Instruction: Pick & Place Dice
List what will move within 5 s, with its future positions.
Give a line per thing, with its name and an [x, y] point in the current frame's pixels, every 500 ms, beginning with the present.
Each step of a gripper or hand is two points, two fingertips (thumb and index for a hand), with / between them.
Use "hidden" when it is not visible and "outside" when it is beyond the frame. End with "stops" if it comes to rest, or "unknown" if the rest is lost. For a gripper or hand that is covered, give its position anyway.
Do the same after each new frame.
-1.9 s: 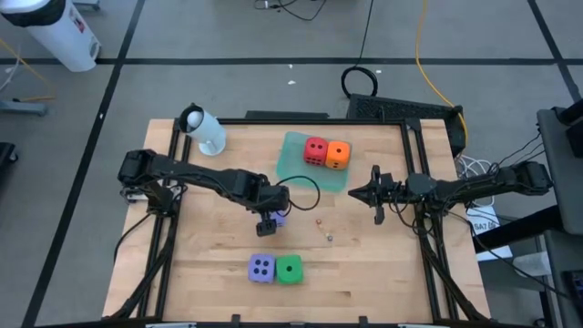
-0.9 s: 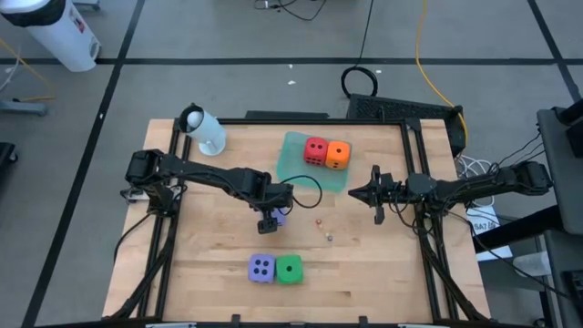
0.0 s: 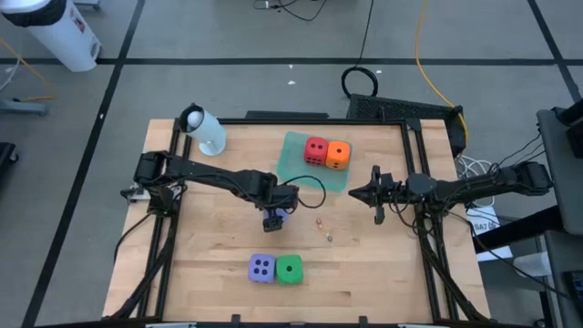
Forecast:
robot's left gripper: [271, 201]/[275, 223] [274, 200]/[275, 224] [274, 201]/[276, 225] [274, 205]/[274, 228] [274, 197]/[275, 220] [276, 195]/[275, 218] [273, 205]/[263, 227] [276, 199]/[263, 220] [283, 201]/[261, 209] [287, 210]/[263, 212] [287, 214]/[264, 216]

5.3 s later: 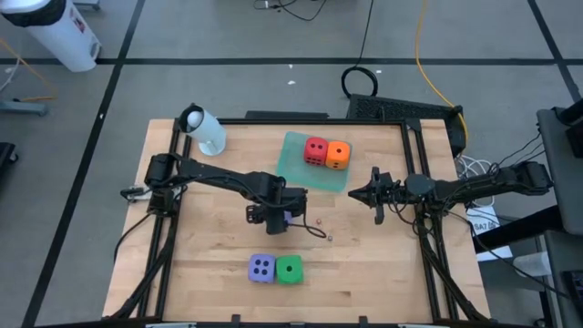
purple die: [280, 212] [281, 210] [296, 179] [304, 154] [301, 146] [291, 146] [286, 145] [290, 145] [287, 145] [284, 146] [285, 150]
human hand: outside outside outside outside [274, 318]/[241, 324] [271, 315]/[237, 323] [271, 313]/[238, 323] [276, 312]/[240, 321] [274, 307]/[245, 316] stops
robot's left gripper: [291, 215]/[268, 219] [289, 211]/[270, 220] [296, 181]/[281, 199] [302, 130]/[297, 152] [298, 131]/[295, 151] [290, 139]/[285, 158] [291, 133]/[287, 153] [294, 133]/[288, 154] [293, 130]/[287, 150] [292, 134]/[286, 154] [293, 137]/[287, 156]
robot's right gripper: [348, 193]/[348, 193] [348, 193]/[348, 193] [348, 192]/[348, 192] [348, 193]/[348, 193] [348, 192]/[348, 192] [348, 192]/[348, 192] [348, 192]/[348, 192] [348, 192]/[348, 192] [344, 182]/[344, 182] [323, 167]/[323, 167] [302, 149]/[302, 149]

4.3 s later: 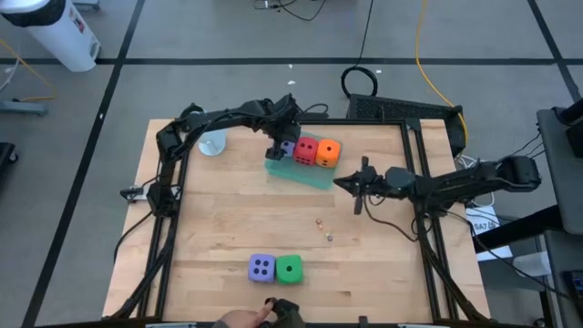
orange die: [328, 153] [329, 158] [330, 162] [329, 165] [329, 167] [330, 167] [330, 167] [330, 167] [330, 162] [330, 156] [330, 153]
human hand: [271, 303]/[248, 313] [274, 306]/[247, 314] [276, 309]/[246, 316] [280, 315]/[247, 319] [274, 319]/[250, 324] [262, 320]/[253, 326] outside outside outside outside outside
robot's left gripper: [291, 134]/[284, 154] [293, 136]/[287, 156] [294, 139]/[288, 159] [298, 144]/[290, 163] [299, 142]/[291, 162] [280, 124]/[278, 147] [261, 148]/[264, 157] [261, 152]/[262, 152] [264, 162]/[264, 163] [267, 170]/[267, 170] [269, 173]/[269, 173]
robot's right gripper: [333, 179]/[333, 179] [307, 153]/[307, 153] [294, 145]/[294, 145] [291, 154]/[291, 154] [292, 154]/[292, 154] [289, 150]/[289, 150] [310, 184]/[310, 184] [316, 212]/[316, 212] [320, 201]/[320, 201] [323, 196]/[323, 196] [327, 188]/[327, 188]

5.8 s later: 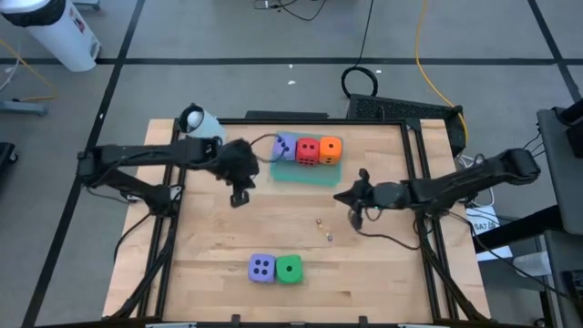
robot's left gripper: [257, 186]/[257, 187] [255, 229]/[255, 234] [262, 258]/[259, 281] [263, 251]/[263, 276] [264, 252]/[263, 278] [262, 255]/[262, 281] [262, 255]/[261, 281] [263, 257]/[261, 282] [265, 256]/[264, 281] [266, 256]/[265, 281] [271, 254]/[271, 280]
robot's right gripper: [334, 196]/[334, 196] [355, 190]/[355, 190] [354, 192]/[354, 192] stops

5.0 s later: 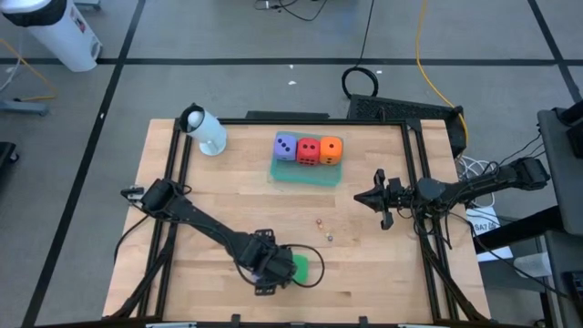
purple die: [264, 269] hidden hidden hidden [267, 268] [266, 270] [266, 274] [268, 280] [271, 286] stops
robot's left gripper: [271, 254]/[271, 280] [268, 250]/[270, 275] [267, 246]/[269, 271] [274, 251]/[274, 279] [268, 252]/[271, 279] [268, 254]/[270, 281] [267, 256]/[271, 283] [268, 263]/[275, 290] [268, 272]/[274, 298] [264, 272]/[269, 298] [265, 270]/[268, 296]

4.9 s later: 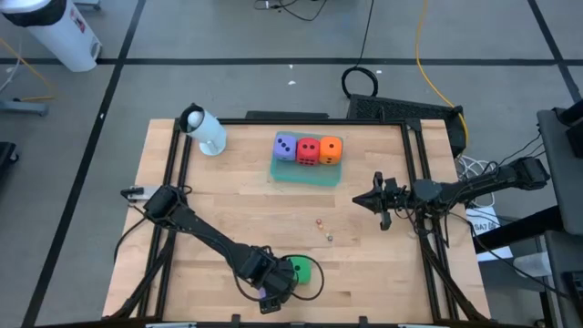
purple die: [271, 286] [270, 286] [267, 260] [269, 214] [277, 189] [285, 171] [286, 164] stops
robot's left gripper: [264, 271]/[268, 297] [264, 267]/[268, 293] [261, 245]/[262, 270] [265, 207]/[266, 232] [286, 154]/[284, 179] [289, 148]/[284, 171] [289, 154]/[285, 176] [283, 148]/[278, 169] [285, 153]/[281, 173] [288, 152]/[285, 172] [288, 153]/[285, 174]
robot's right gripper: [353, 199]/[353, 199] [353, 199]/[353, 199] [353, 199]/[353, 199] [353, 199]/[353, 199] [352, 200]/[352, 200] [351, 201]/[351, 201] [352, 196]/[352, 196] [352, 196]/[352, 196] [350, 185]/[350, 185] [339, 182]/[339, 182] [337, 183]/[337, 183]

